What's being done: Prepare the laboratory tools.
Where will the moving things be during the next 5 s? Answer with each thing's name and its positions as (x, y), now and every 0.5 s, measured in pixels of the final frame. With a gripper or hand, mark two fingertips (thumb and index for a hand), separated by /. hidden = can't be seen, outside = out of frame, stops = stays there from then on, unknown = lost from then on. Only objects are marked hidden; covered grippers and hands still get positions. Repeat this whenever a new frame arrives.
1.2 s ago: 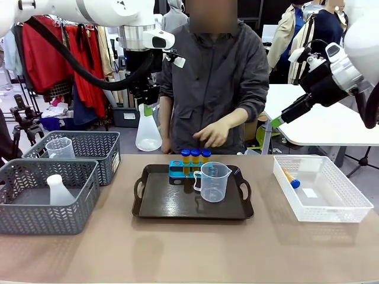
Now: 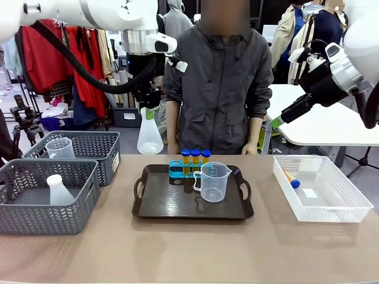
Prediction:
translucent white conical flask: (150, 134) (157, 156) (161, 167) (166, 174) (169, 178) stops
blue-capped test tube of amber liquid: (291, 179) (291, 179) (291, 179) (285, 159) (261, 119) (225, 68) (211, 38) (205, 23) hidden hidden hidden
hand on the left: (177, 154)/(173, 158) (175, 153)/(171, 157) (174, 153)/(171, 157) (170, 153)/(166, 157) (166, 153)/(162, 157) stops
hand on the right: (243, 153)/(248, 157) (270, 147)/(278, 151) (288, 174)/(298, 177) (286, 158)/(296, 157) (263, 117)/(270, 111) (227, 67)/(230, 57) (213, 33)/(214, 22) (207, 14)/(207, 5) outside outside outside
robot's left gripper: (150, 118)/(144, 113) (159, 142)/(154, 138) (162, 153)/(158, 149) (169, 161)/(166, 157) (170, 166)/(167, 161) (170, 166)/(167, 160) (173, 166)/(167, 155) (174, 164)/(169, 153) (174, 166)/(169, 155) (175, 150)/(169, 139) (169, 130)/(164, 116)

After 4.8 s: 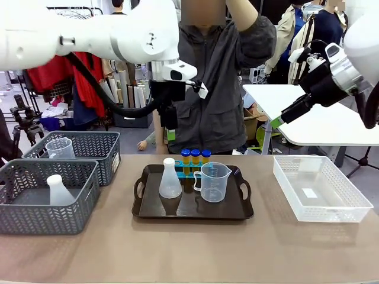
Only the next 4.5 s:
blue-capped test tube of amber liquid: hidden (191, 49) (176, 128) (176, 156) (177, 163) stops
hand on the left: (164, 153)/(160, 157) (165, 153)/(161, 157) (166, 151)/(162, 155) (167, 149)/(165, 154) (171, 148)/(168, 154) (178, 151)/(174, 156) stops
hand on the right: outside (195, 39)/(197, 33) (178, 121)/(175, 113) (179, 147)/(174, 147) (193, 150)/(189, 151) (235, 150)/(241, 152) (248, 156)/(251, 160) stops
robot's left gripper: (171, 139)/(166, 127) (165, 118)/(160, 103) (152, 115)/(146, 100) (143, 115)/(137, 100) stops

